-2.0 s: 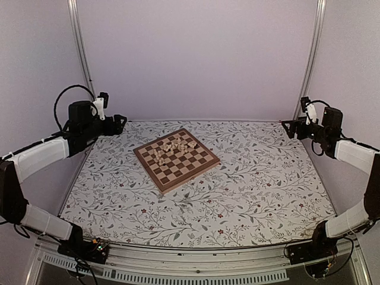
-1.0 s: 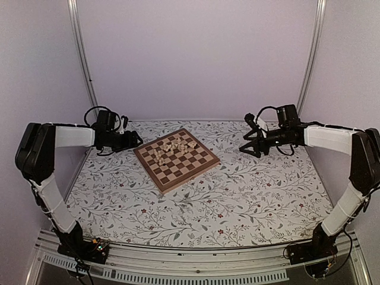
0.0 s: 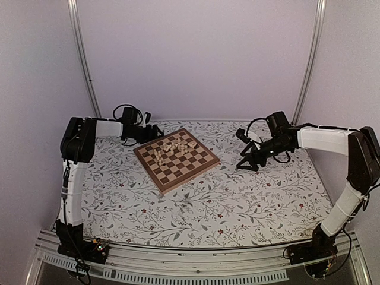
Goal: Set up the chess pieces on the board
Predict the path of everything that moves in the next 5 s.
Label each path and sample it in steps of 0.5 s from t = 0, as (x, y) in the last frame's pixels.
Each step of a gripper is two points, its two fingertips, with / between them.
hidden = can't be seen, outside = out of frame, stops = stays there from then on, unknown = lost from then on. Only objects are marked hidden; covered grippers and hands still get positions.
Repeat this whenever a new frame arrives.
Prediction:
wooden chessboard: (176, 160) (181, 162) (193, 169) (199, 174) (201, 176) (198, 178) stops
white chess queen: (180, 147) (186, 150) (199, 158) (206, 164) (208, 167) (206, 170) (205, 170) (205, 170) (205, 170) hidden (193, 160)
white chess king: (176, 142) (182, 144) (195, 152) (202, 157) (205, 160) (204, 162) hidden hidden hidden hidden (204, 163)
small white chess piece: (179, 141) (184, 143) (198, 151) (205, 156) (208, 158) (207, 161) hidden hidden hidden hidden (207, 162)
small white chess piece: (186, 149) (191, 151) (204, 160) (210, 167) (213, 169) (210, 172) stops
white chess piece: (164, 146) (170, 148) (183, 154) (190, 158) (193, 159) (192, 161) hidden hidden hidden hidden (192, 162)
robot's left gripper: (154, 139)/(163, 135) (163, 140)/(170, 137) (181, 145)/(187, 143) (196, 147)/(201, 145) (179, 132)/(188, 129) (162, 121)/(173, 122) (195, 153)/(204, 160) (201, 159)/(210, 165) (202, 166)/(209, 171) (202, 170)/(205, 172) (190, 158)/(193, 160)
robot's right gripper: (238, 167)/(242, 155) (240, 173)/(243, 161) (242, 179)/(244, 166) (246, 190)/(247, 176) (245, 195)/(245, 184) (240, 207)/(238, 196) (254, 188)/(255, 175) (256, 184)/(259, 172) (256, 183)/(259, 172) (256, 184)/(259, 173) (255, 185)/(258, 175)

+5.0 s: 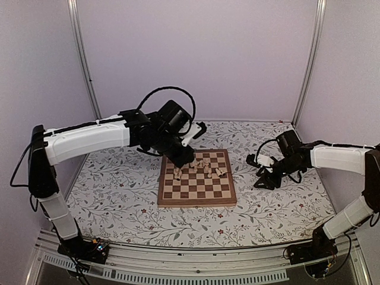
white chess queen: (193, 160) (197, 187) (195, 191) hidden hidden hidden (193, 191) stops
white chess king: (204, 163) hidden hidden hidden hidden hidden (204, 163) hidden hidden hidden (213, 157)
small white chess piece: (207, 162) hidden hidden hidden hidden hidden (207, 162) hidden hidden hidden (215, 157)
robot's left gripper: (190, 159)/(192, 161) (195, 187)/(197, 190) (194, 188)/(196, 191) (193, 189)/(195, 191) (191, 188)/(194, 191) (189, 187)/(195, 194) (196, 150)/(204, 156) (203, 155)/(211, 160) (205, 157)/(211, 161) (206, 161)/(209, 163) (209, 145)/(212, 147)

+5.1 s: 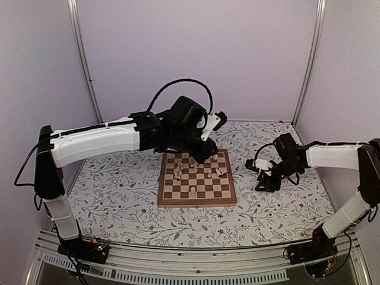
white chess king: (213, 157) hidden hidden (216, 163) (220, 160) (222, 158) (224, 154) (225, 152) (225, 151) (231, 149) (242, 147)
small white chess piece: (215, 157) hidden hidden (219, 163) (223, 159) (224, 158) (223, 157) (223, 157) (223, 158) (213, 158) (187, 166)
robot's left gripper: (213, 149)/(216, 152) (210, 174)/(212, 177) (211, 175)/(213, 178) (217, 155)/(220, 156) (222, 150)/(224, 152) (222, 151)/(225, 152) (208, 154)/(218, 161) (215, 153)/(220, 156) (218, 159)/(221, 161) (214, 161)/(215, 161) (170, 175)/(172, 176)
robot's right gripper: (257, 189)/(259, 180) (256, 190)/(258, 181) (252, 174)/(253, 165) (235, 165)/(234, 154) (226, 166)/(226, 157) (226, 164)/(225, 160) (226, 162)/(226, 159) (227, 161)/(226, 158) (227, 161)/(227, 157) (232, 156)/(232, 153) (243, 158)/(243, 155)

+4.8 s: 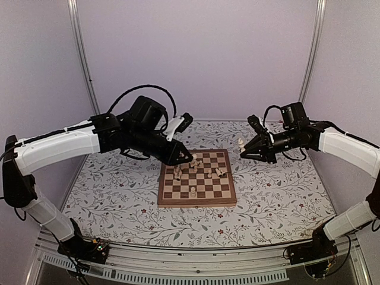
white chess king: (241, 145) (243, 149) (244, 151) (245, 151) (245, 151) (245, 151) (245, 151) (239, 156) (237, 157) stops
small white chess piece: (193, 157) (174, 184) hidden hidden hidden (166, 194) stops
robot's left gripper: (189, 158)/(191, 159) (159, 196)/(161, 197) (166, 195)/(168, 196) (163, 193)/(166, 196) (162, 193)/(167, 197) (165, 194)/(168, 196) (168, 180)/(176, 186) (204, 129)/(214, 135) (227, 141)/(236, 146) (235, 147)/(242, 151) (238, 154)/(241, 156)
robot's right gripper: (242, 155)/(242, 152) (245, 157)/(245, 154) (245, 158)/(245, 155) (246, 159)/(246, 156) (246, 159)/(246, 156) (246, 160)/(246, 156) (246, 160)/(246, 156) (239, 165)/(239, 162) stops

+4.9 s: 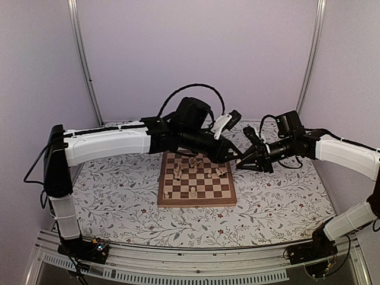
white chess king: (237, 157) (219, 168) (210, 184) (203, 191) stops
small white chess piece: (210, 173) (210, 173) hidden (210, 173) (210, 173) (210, 173) (210, 173) (210, 173) hidden (213, 173) (224, 183)
robot's left gripper: (238, 154)/(241, 156) (220, 160)/(222, 162) (210, 181)/(212, 183) (207, 188)/(209, 190) (203, 189)/(205, 191) (202, 187)/(205, 190) (201, 186)/(206, 192) (203, 165)/(211, 170) (209, 170)/(215, 174) (211, 170)/(213, 172) (231, 178)/(233, 180)
robot's right gripper: (237, 166)/(237, 163) (254, 157)/(254, 146) (255, 158)/(256, 147) stops

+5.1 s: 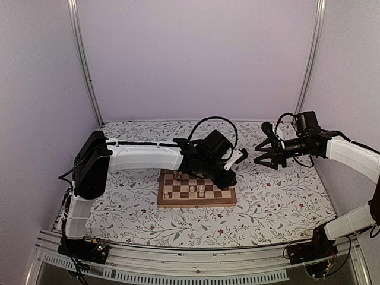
white chess piece: hidden hidden hidden hidden (192, 162) (192, 162) (192, 162) (192, 162) (192, 162) (188, 158) (185, 155)
robot's left gripper: (232, 181)/(234, 183) (227, 187)/(229, 189) (226, 188)/(230, 192) (221, 163)/(228, 169) (186, 151)/(194, 154) (190, 158)/(196, 160) (191, 159)/(194, 161) (190, 160)/(194, 162) (191, 160)/(193, 161) (185, 155)/(187, 156) (183, 173)/(184, 175)

